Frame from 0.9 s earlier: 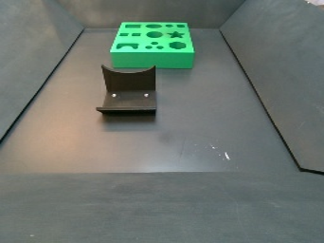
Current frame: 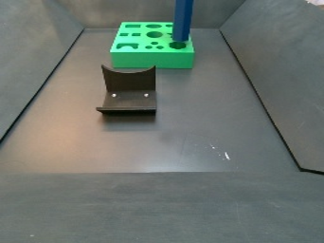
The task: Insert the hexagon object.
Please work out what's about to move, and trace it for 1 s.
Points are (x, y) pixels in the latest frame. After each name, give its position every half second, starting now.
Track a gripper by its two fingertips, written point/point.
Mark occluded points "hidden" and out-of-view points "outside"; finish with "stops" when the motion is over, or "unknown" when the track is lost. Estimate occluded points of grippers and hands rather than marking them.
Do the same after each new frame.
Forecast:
blue hexagonal peg: (183, 11) (181, 17) (179, 27)
robot gripper: outside (170, 9)/(192, 8) (169, 17)/(191, 17)

